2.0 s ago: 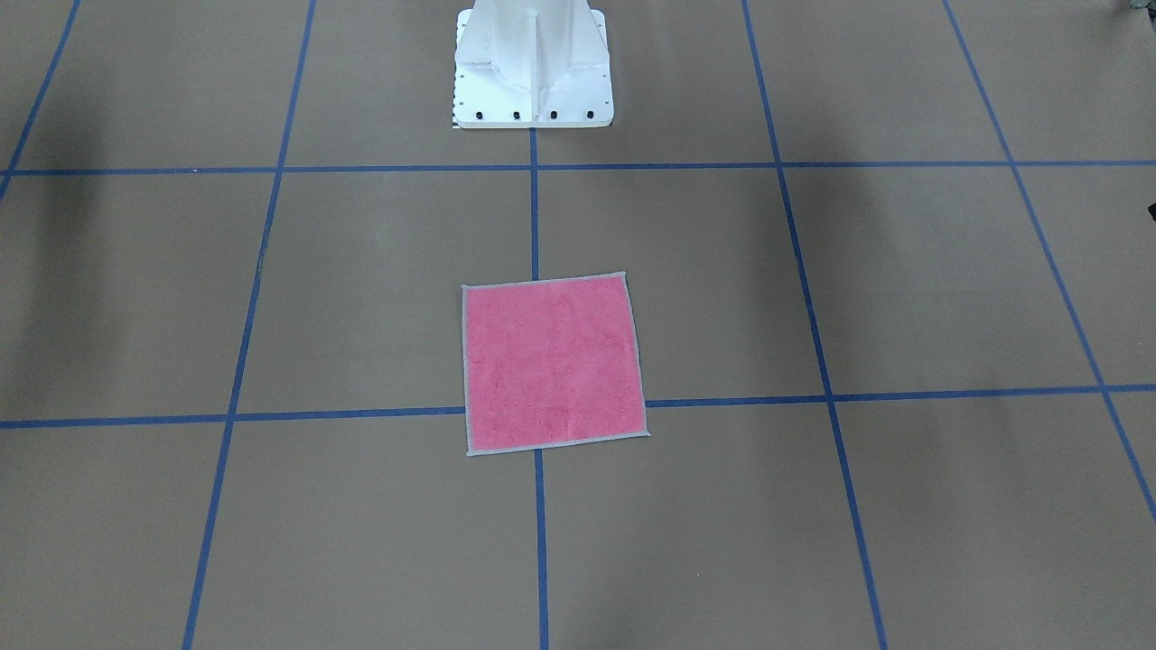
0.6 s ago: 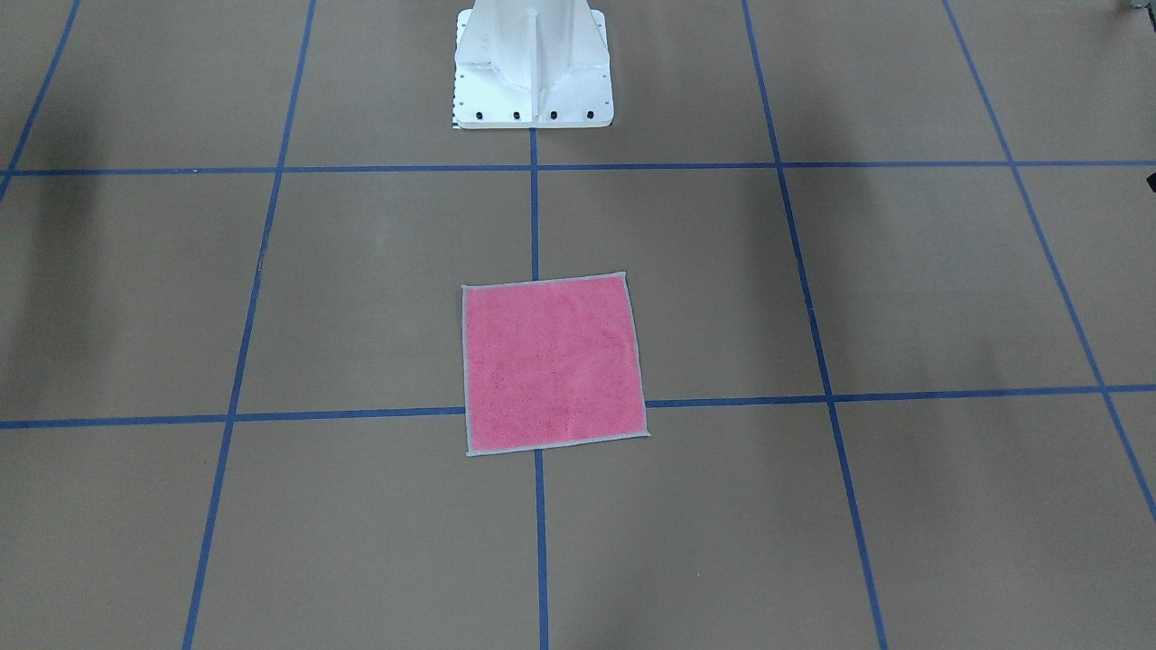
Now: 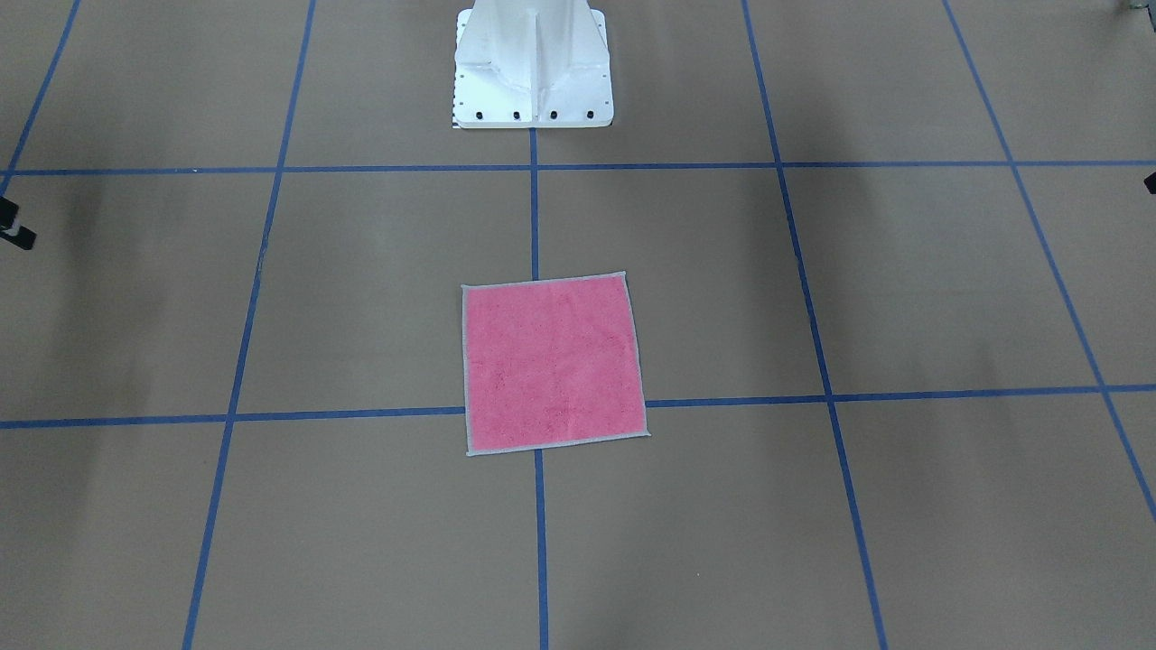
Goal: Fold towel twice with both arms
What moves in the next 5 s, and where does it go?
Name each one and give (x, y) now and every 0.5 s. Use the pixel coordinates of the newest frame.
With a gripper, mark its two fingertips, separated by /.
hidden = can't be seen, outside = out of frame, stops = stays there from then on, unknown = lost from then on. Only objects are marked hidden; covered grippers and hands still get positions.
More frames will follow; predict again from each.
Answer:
robot's left gripper: outside/(1150, 190) outside/(1149, 195) outside/(1145, 199) outside/(1136, 203) outside/(1130, 201) outside/(1128, 201) outside/(1128, 201) outside/(1128, 200) outside/(1124, 199) outside/(1124, 199) outside/(1110, 203)
robot's right gripper: (63, 249)/(1, 253) (243, 266)/(194, 258) (391, 256)/(343, 246) (471, 266)/(424, 251) (490, 292)/(446, 274) (496, 299)/(457, 283) (494, 298)/(464, 287) (484, 296)/(474, 292) (482, 295)/(472, 291) (479, 294)/(473, 292) (472, 288)/(471, 288)

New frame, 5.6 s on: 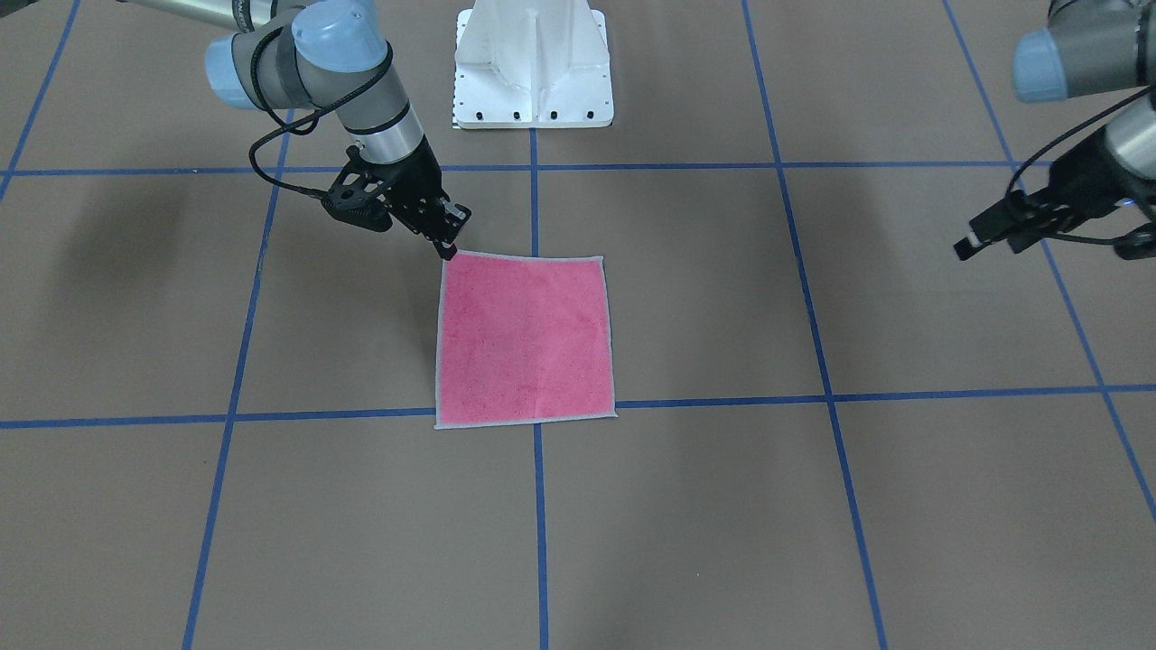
robot's left gripper: (1012, 248)/(962, 253) (809, 256)/(762, 270) (679, 251)/(632, 266) (624, 251)/(589, 263) (615, 248)/(582, 259) (610, 250)/(579, 260) (608, 253)/(580, 262) (603, 252)/(581, 260) (599, 252)/(583, 257) (590, 254)/(588, 254) (581, 248)/(580, 248)

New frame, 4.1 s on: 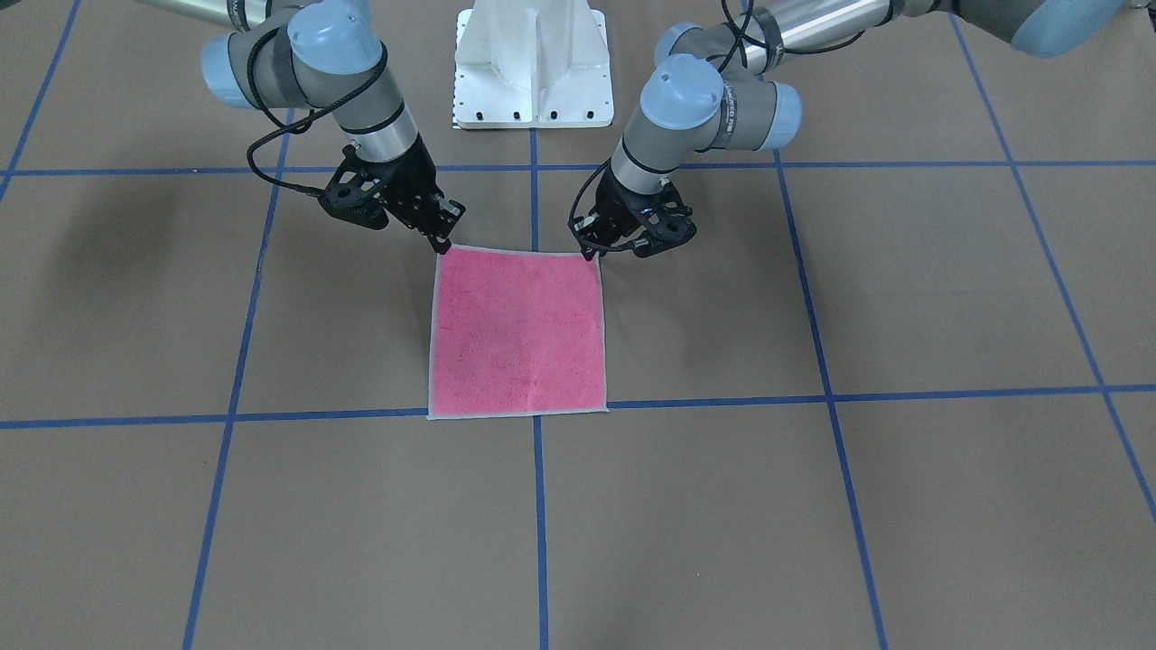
pink and grey towel: (518, 332) (514, 327) (510, 323) (509, 323) (508, 325) (509, 344) (509, 349) stops
robot's left gripper: (596, 253)/(585, 256) (588, 254)/(587, 254) (578, 243)/(578, 243) (572, 218)/(572, 218) (586, 263)/(585, 263) (594, 325)/(594, 326) (600, 347)/(600, 347) (601, 361)/(601, 361) (602, 362)/(596, 366) (610, 352)/(581, 372) (610, 348)/(577, 370)
robot's right gripper: (447, 252)/(446, 251) (446, 252)/(446, 252) (442, 247)/(442, 247) (438, 231)/(437, 231) (427, 264)/(426, 264) (423, 325)/(422, 325) (427, 346)/(426, 346) (427, 352)/(426, 352) (433, 358)/(420, 351) (447, 360)/(416, 341) (449, 341)/(424, 318)

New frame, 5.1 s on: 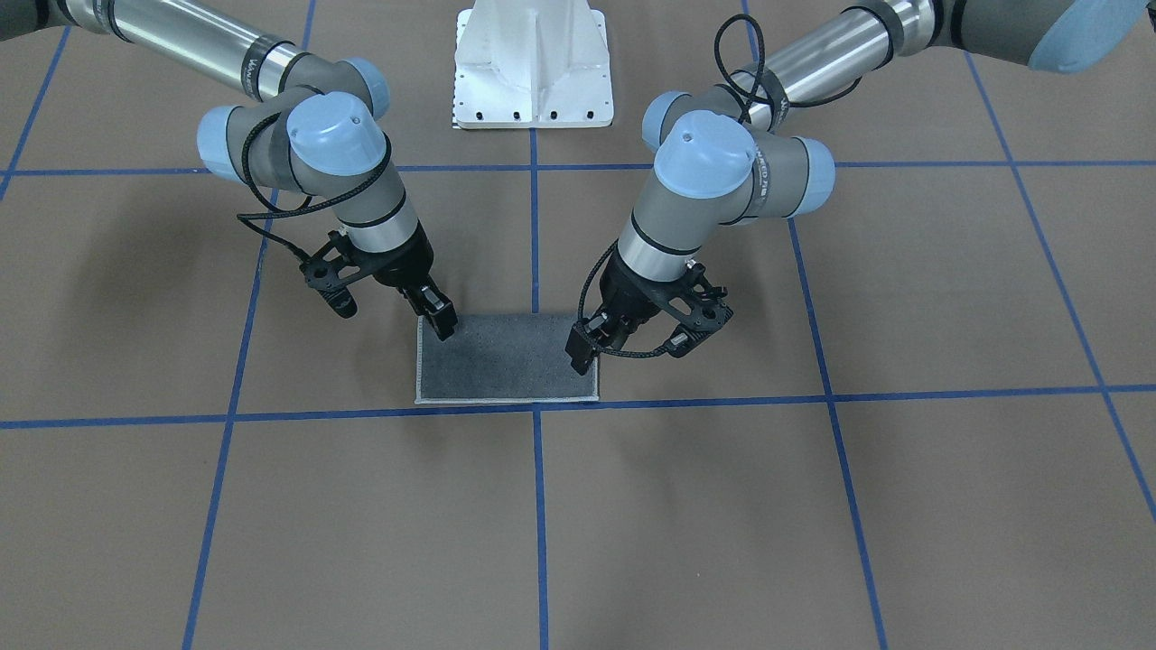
pink and grey towel: (506, 358) (506, 358) (506, 358) (505, 355) (501, 338) (498, 318) (507, 282) (515, 251) stops
robot's left gripper: (611, 348)/(578, 369) (611, 343)/(577, 365) (612, 343)/(577, 364) (611, 343)/(577, 364) (611, 342)/(576, 364) (607, 338)/(572, 360) (604, 333)/(569, 354) (606, 328)/(572, 349) (612, 297)/(579, 314) (600, 278)/(574, 289) (593, 274)/(572, 284)
robot's right gripper: (448, 337)/(427, 313) (445, 337)/(430, 310) (446, 337)/(430, 311) (442, 327)/(437, 319) (441, 314)/(441, 314) (454, 260)/(453, 259) (485, 209)/(485, 209) (507, 179)/(504, 176) (507, 198)/(481, 176) (471, 262)/(441, 228) (469, 265)/(439, 231)

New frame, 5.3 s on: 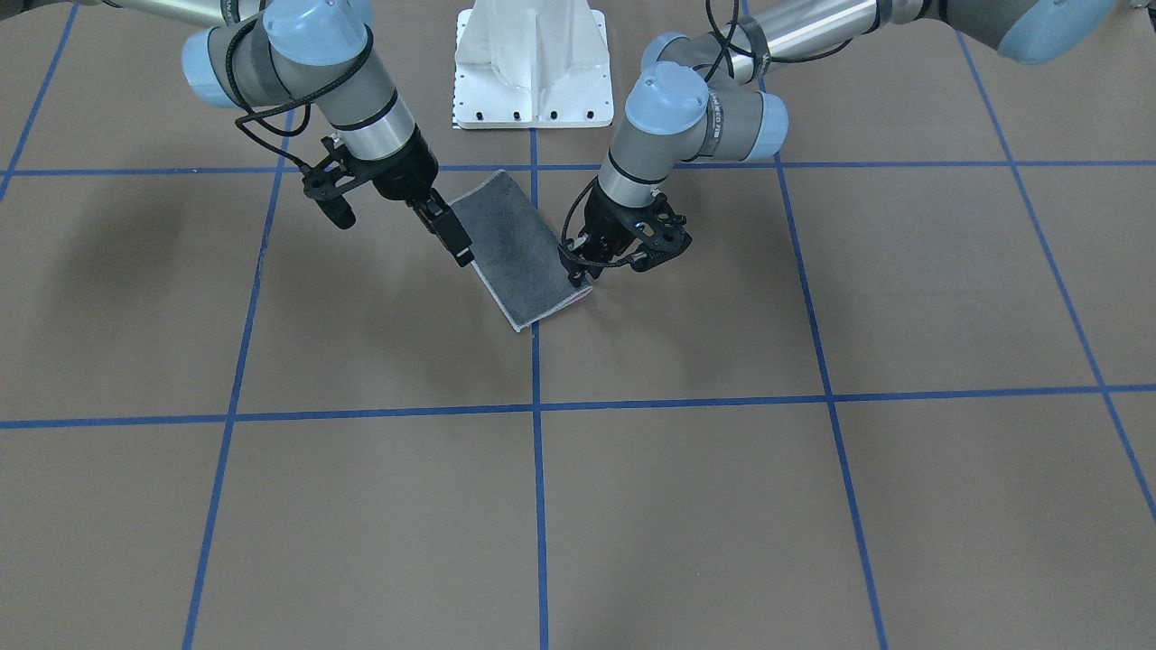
pink and grey towel: (515, 251) (515, 251) (520, 272) (525, 297) (531, 321) stops
robot's left gripper: (591, 275)/(572, 283) (588, 278)/(575, 284) (577, 281)/(577, 281) (574, 322)/(574, 323) (562, 379)/(562, 379) (600, 354)/(568, 367) (616, 319)/(591, 331) (586, 289)/(567, 296) (582, 265)/(563, 272) (581, 258)/(564, 264) (576, 259)/(566, 262)
robot's right gripper: (469, 264)/(439, 229) (468, 263)/(438, 229) (467, 262)/(437, 227) (466, 262)/(436, 227) (467, 261)/(436, 226) (466, 262)/(436, 227) (464, 265)/(434, 231) (463, 267)/(433, 232) (451, 276)/(422, 239) (417, 306)/(388, 268) (396, 319)/(366, 280)

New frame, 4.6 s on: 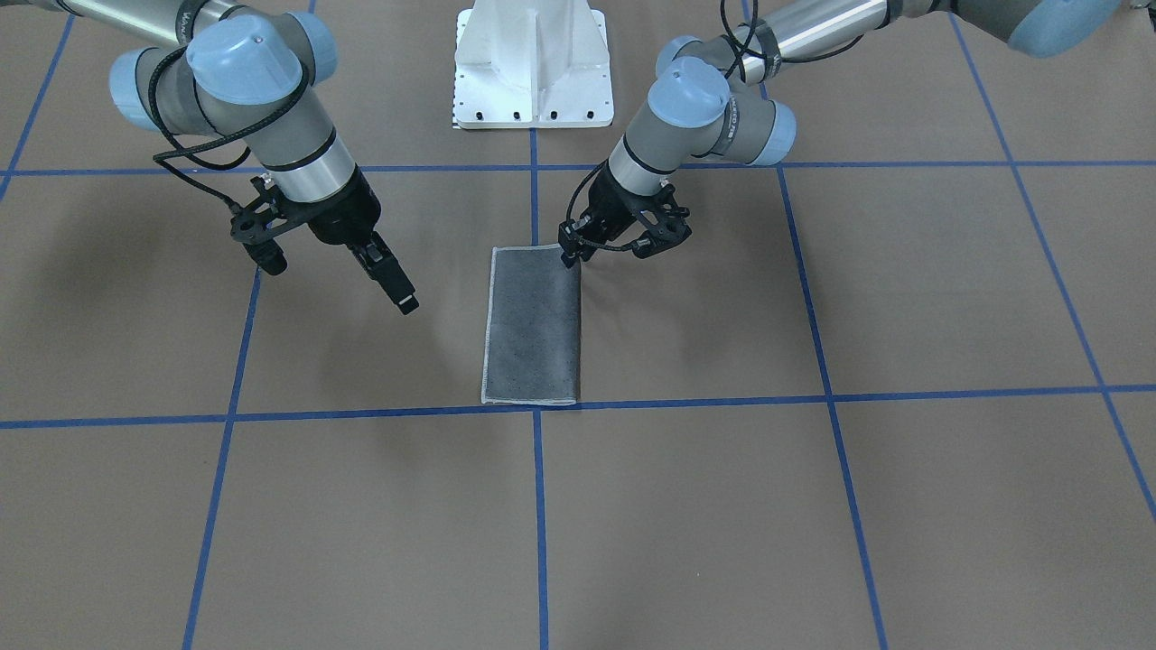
pink and grey towel: (533, 325) (533, 324) (532, 327) (530, 339) (527, 352) (533, 385) (536, 408) stops
robot's left gripper: (581, 257)/(564, 263) (574, 259)/(568, 262) (561, 252)/(561, 252) (550, 262)/(549, 262) (535, 317)/(534, 317) (542, 387)/(541, 388) (549, 436)/(529, 453) (567, 437)/(522, 478) (662, 401)/(627, 442) (742, 381)/(713, 420) (759, 384)/(731, 424)
robot's right gripper: (413, 310)/(383, 271) (394, 319)/(365, 280) (390, 323)/(360, 284) (390, 323)/(360, 284) (388, 324)/(357, 286) (385, 329)/(354, 290) (385, 330)/(354, 291) (399, 335)/(367, 296) (460, 363)/(423, 325) (509, 389)/(458, 367) (539, 394)/(482, 397)

